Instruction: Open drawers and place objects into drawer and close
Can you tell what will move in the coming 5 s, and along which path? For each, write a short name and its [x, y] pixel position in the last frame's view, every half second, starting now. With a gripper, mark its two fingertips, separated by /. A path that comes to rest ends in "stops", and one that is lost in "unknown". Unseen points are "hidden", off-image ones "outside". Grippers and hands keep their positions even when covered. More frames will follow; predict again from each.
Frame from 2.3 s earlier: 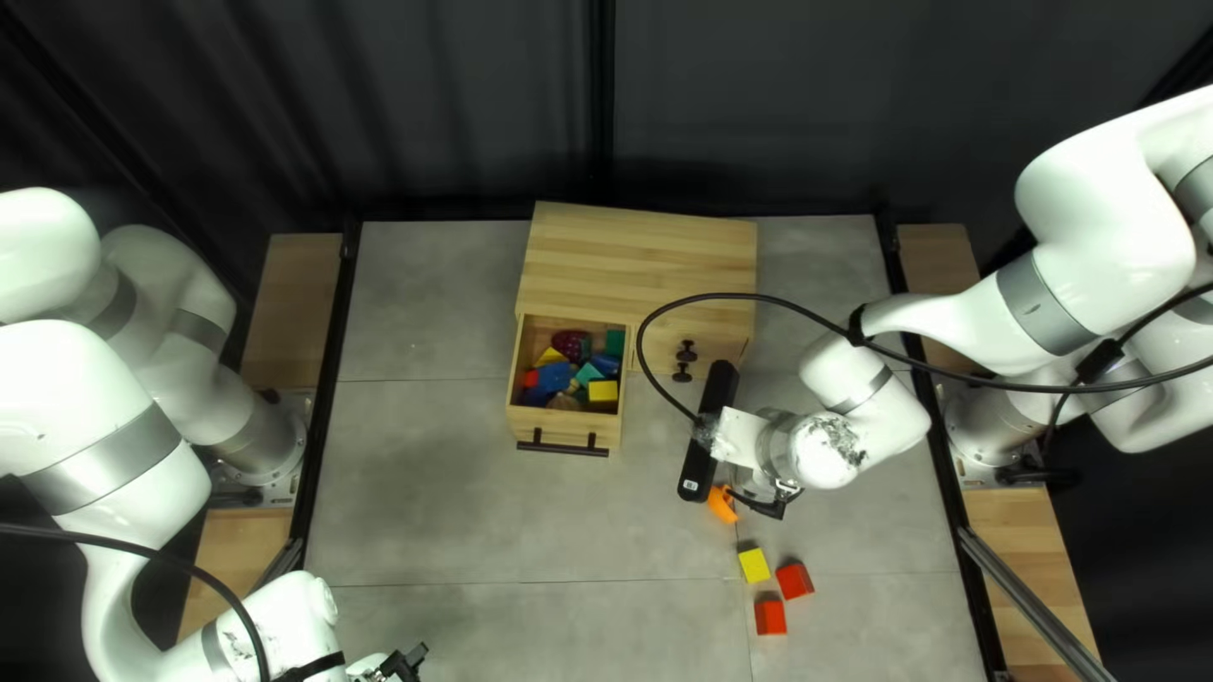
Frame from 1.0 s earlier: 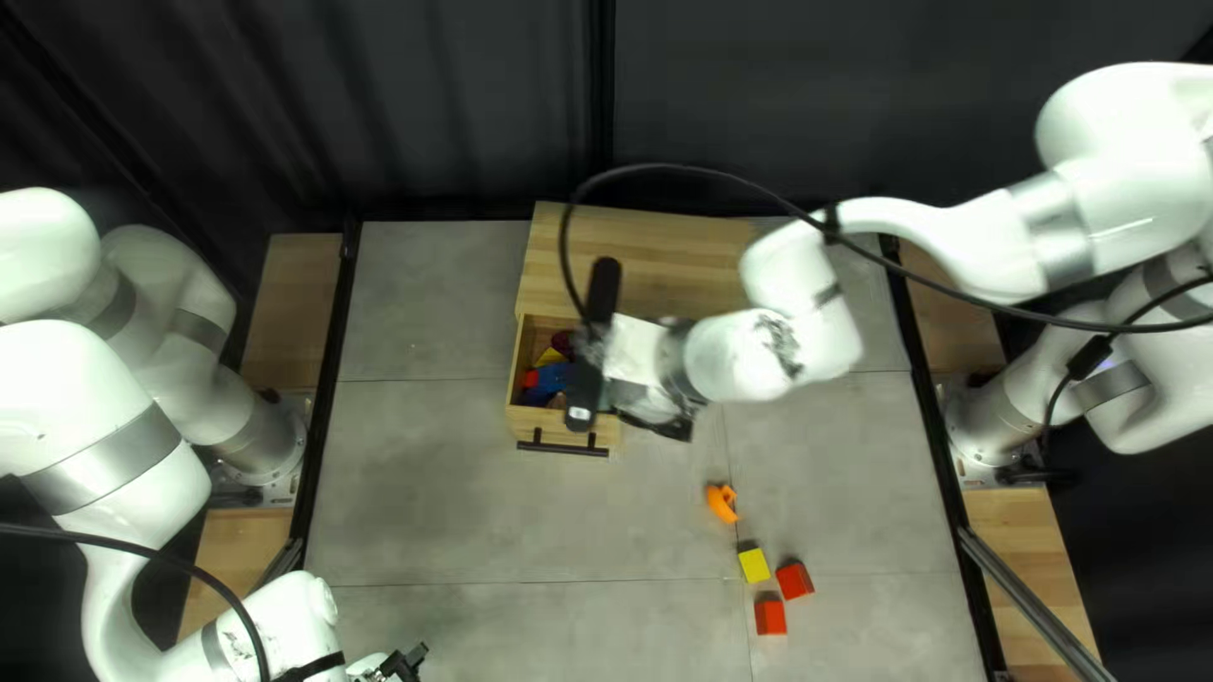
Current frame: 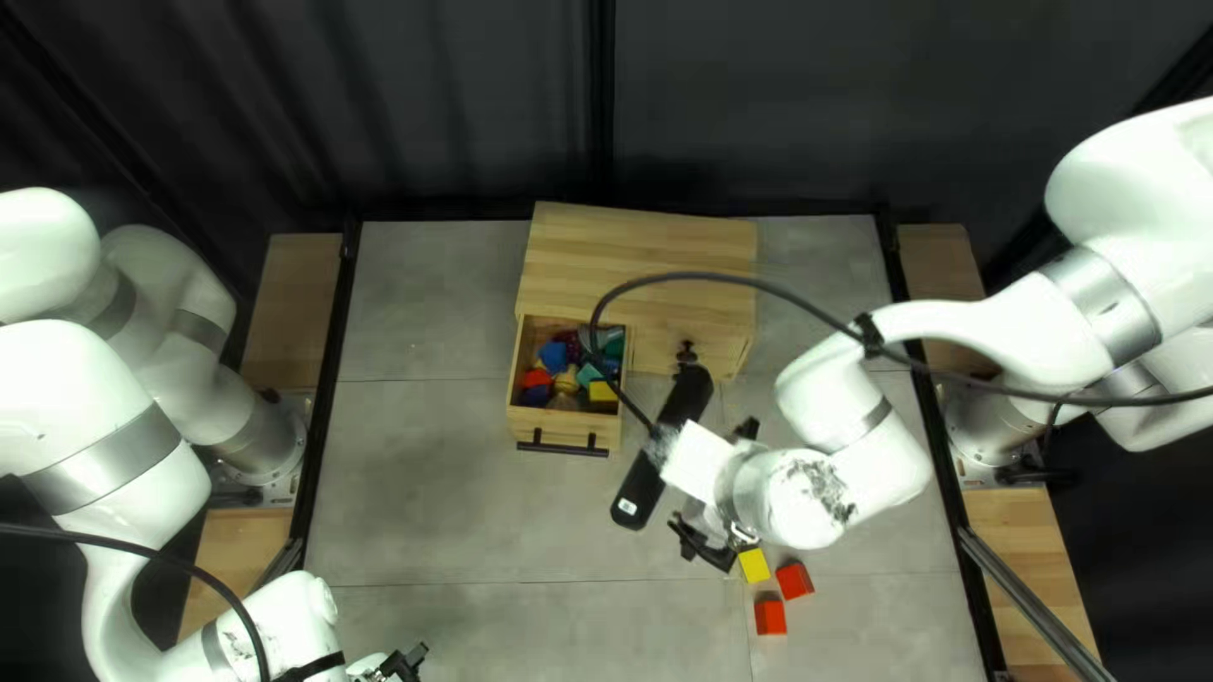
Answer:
curved orange toy: hidden hidden hidden [722, 504] [720, 501] [717, 498] [713, 489] [647, 400] [578, 364] [557, 377] [557, 377]
right gripper: [751, 422]/[703, 502] [747, 440]/[705, 513] [744, 457]/[707, 523] [740, 472]/[709, 531] [734, 478]/[710, 522] [727, 483]/[710, 512] [720, 477]/[707, 500] [657, 388]/[641, 412] [601, 333]/[567, 392] [695, 372]/[636, 453] [768, 485]/[704, 549]

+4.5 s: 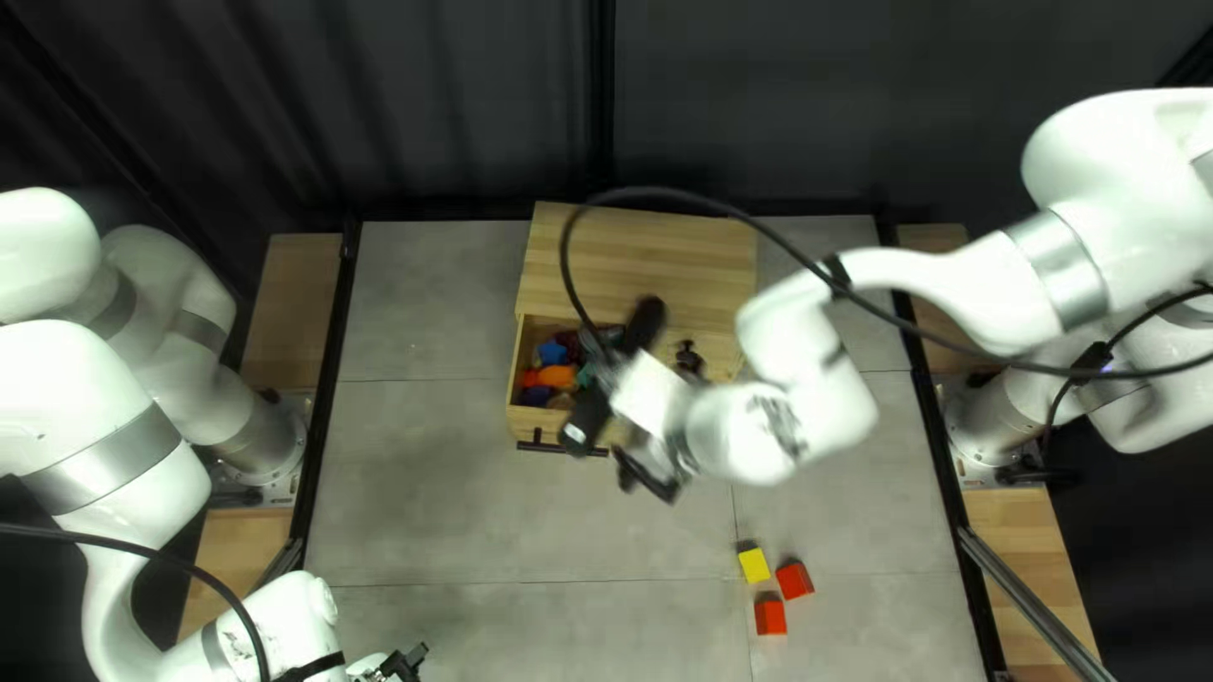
yellow cube: [752, 565] [752, 565] hidden hidden hidden hidden hidden hidden hidden hidden [582, 369]
right gripper: [692, 368]/[633, 449] [765, 481]/[701, 545] [792, 534]/[729, 587] [781, 542]/[724, 585] [769, 550]/[735, 577] [767, 541]/[740, 562] [754, 514]/[729, 538] [669, 421]/[646, 446] [604, 366]/[583, 389] [667, 434]/[651, 487] [741, 512]/[730, 598]

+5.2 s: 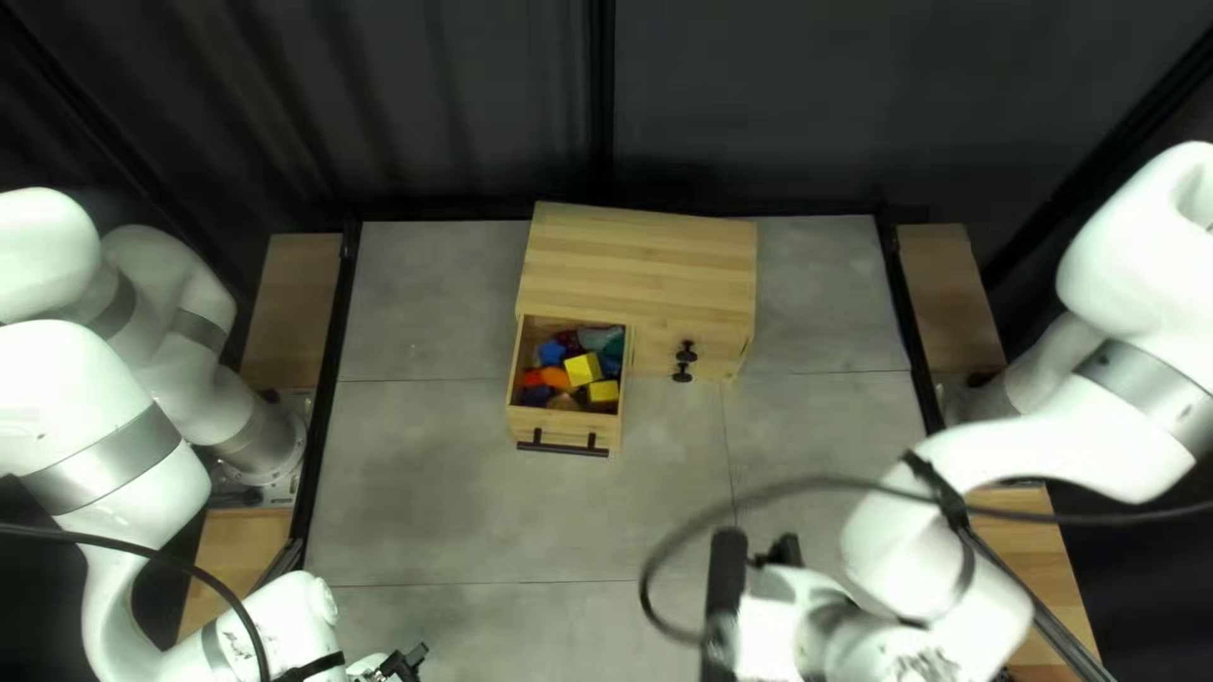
red cube: hidden [794, 580] [794, 580] [794, 580] [794, 580] hidden hidden hidden hidden [572, 383] [572, 386]
right gripper: [777, 549]/[768, 652] [786, 566]/[837, 641] [784, 547]/[826, 618] [784, 553]/[815, 607] [784, 558]/[802, 594] [769, 518]/[778, 553] [754, 479]/[754, 512] [728, 434]/[718, 471] [673, 373]/[651, 427] [625, 320]/[590, 391] [729, 449]/[701, 540]

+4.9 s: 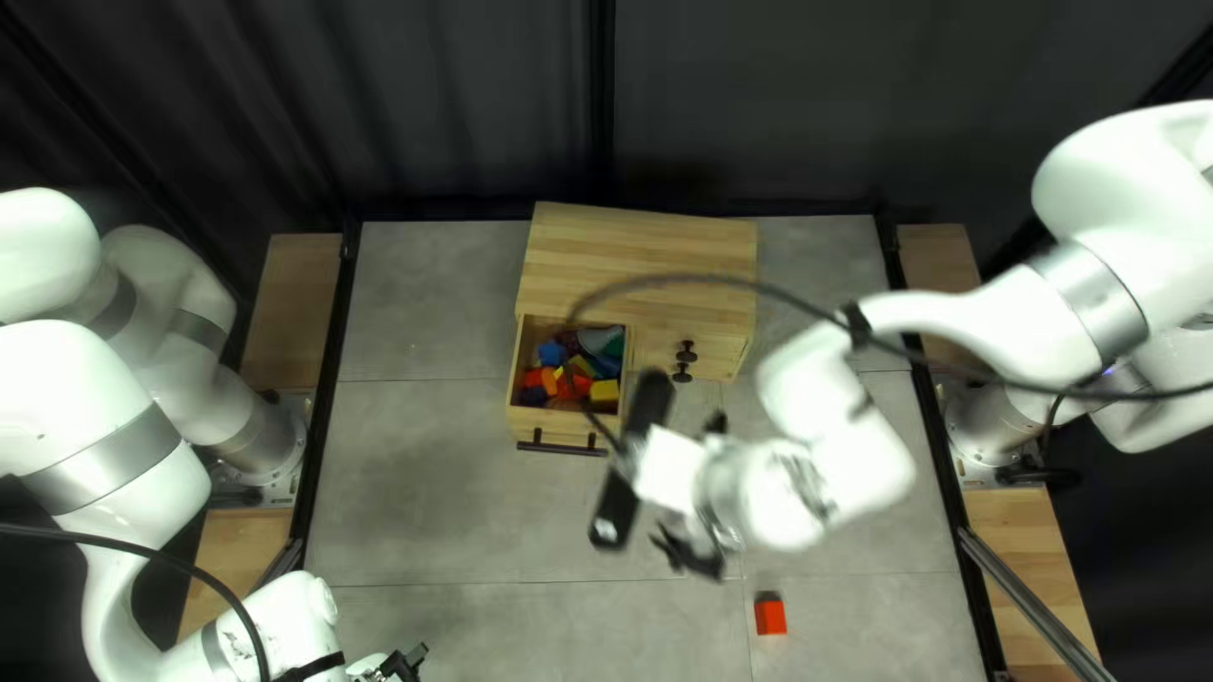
red cube: [770, 616] [770, 616] [770, 616] [770, 616] [770, 614] hidden [624, 385] [619, 377] [614, 367] [609, 357] [608, 356]
right gripper: [716, 419]/[679, 512] [769, 543]/[772, 631] [776, 575]/[785, 649] [771, 584]/[778, 642] [768, 594]/[774, 633] [755, 519]/[753, 552] [661, 400]/[651, 431] [669, 400]/[665, 449] [719, 441]/[725, 514] [769, 481]/[784, 579] [836, 549]/[876, 628]

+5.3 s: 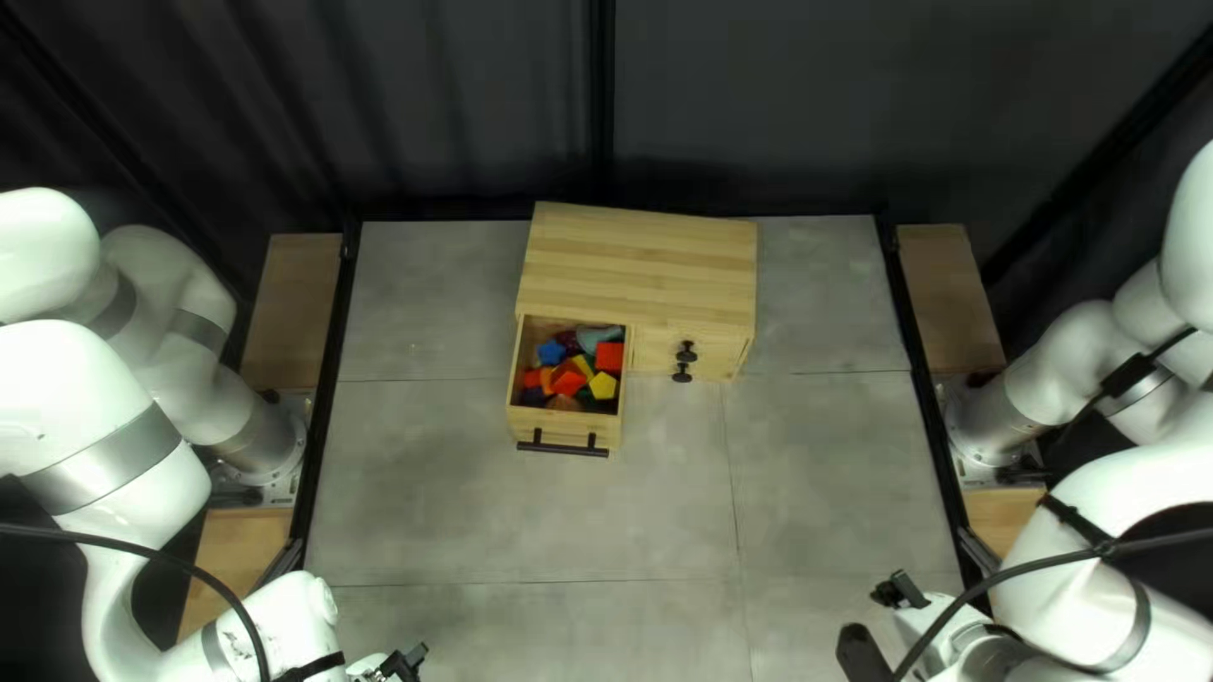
left gripper: [425, 648]/[404, 657] [434, 647]/[389, 649] [444, 646]/[374, 641] [478, 629]/[399, 616] [502, 630]/[418, 613] [511, 619]/[429, 604] [525, 571]/[449, 558] [544, 563]/[468, 549] [544, 563]/[468, 547] [560, 538]/[486, 520] [588, 503]/[516, 486]

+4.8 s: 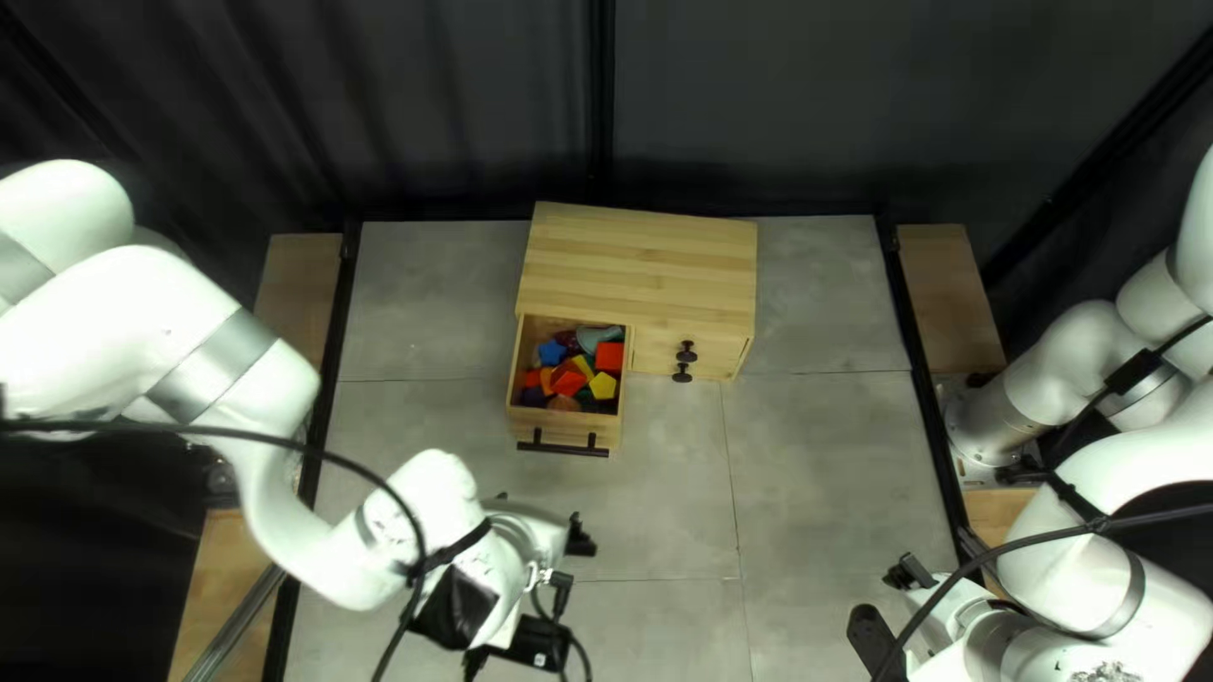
left gripper: [576, 513]/[504, 494] [600, 492]/[530, 476] [606, 474]/[536, 462] [602, 456]/[532, 448] [599, 445]/[529, 437] [598, 437]/[528, 429] [598, 429]/[528, 422] [601, 424]/[531, 419] [605, 424]/[534, 419] [603, 416]/[533, 413] [602, 406]/[532, 405]

